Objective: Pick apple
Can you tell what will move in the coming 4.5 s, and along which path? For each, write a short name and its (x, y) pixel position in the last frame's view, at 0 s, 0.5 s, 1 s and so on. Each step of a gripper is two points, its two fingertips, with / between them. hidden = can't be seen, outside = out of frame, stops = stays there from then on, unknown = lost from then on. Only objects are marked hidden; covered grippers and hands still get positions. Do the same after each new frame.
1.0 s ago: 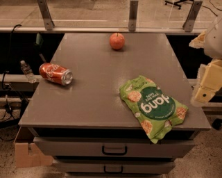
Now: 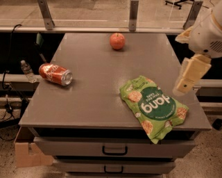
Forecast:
red apple: (117, 41) (117, 41) (117, 41) (117, 41) (117, 41) (117, 41) (117, 41) (117, 41) (115, 41) (115, 37)
robot gripper: (178, 93)/(177, 39) (148, 72)/(158, 25) (138, 65)/(151, 21) (134, 64)/(149, 23) (125, 58)/(144, 26) (116, 54)/(136, 29) (112, 51)/(128, 32) (110, 49)/(122, 35) (109, 46)/(115, 36) (109, 43)/(115, 32)

